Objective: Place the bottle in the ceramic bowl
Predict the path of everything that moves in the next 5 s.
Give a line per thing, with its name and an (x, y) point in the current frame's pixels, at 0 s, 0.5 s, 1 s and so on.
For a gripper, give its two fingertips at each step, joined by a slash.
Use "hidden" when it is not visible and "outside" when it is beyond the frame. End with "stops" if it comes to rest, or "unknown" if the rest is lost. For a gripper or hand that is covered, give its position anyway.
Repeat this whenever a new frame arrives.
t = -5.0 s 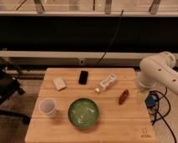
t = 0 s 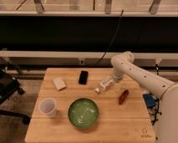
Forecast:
clear plastic bottle with white label: (107, 83) (106, 84) (106, 85) (106, 86) (106, 87) (106, 88) (106, 89) (106, 90) (106, 91) (106, 92) (105, 93)
robot's right gripper: (116, 93)/(109, 78) (114, 94)/(108, 80) (114, 94)/(107, 80) (113, 95)/(106, 81) (114, 96)/(107, 82) (114, 97)/(107, 83) (114, 97)/(108, 84) (114, 97)/(109, 86) (114, 97)/(110, 87) (115, 94)/(112, 89) (114, 94)/(112, 90)

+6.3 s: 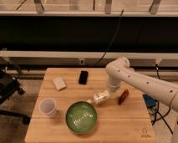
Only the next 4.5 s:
clear plastic bottle with white label: (101, 97) (97, 101) (93, 105) (89, 109) (89, 106) (87, 103) (84, 114) (80, 121) (77, 126) (76, 128)
green ceramic bowl: (81, 117) (79, 124) (76, 130) (73, 135) (73, 137) stops
robot's right gripper: (109, 96)/(109, 95) (105, 99)/(104, 98) (101, 102)/(101, 101) (98, 106)/(98, 105) (97, 102)/(96, 101) (97, 100)/(96, 99) (93, 110)/(93, 109) (89, 118)/(88, 116) (93, 125)/(82, 114) (95, 130)/(79, 114)

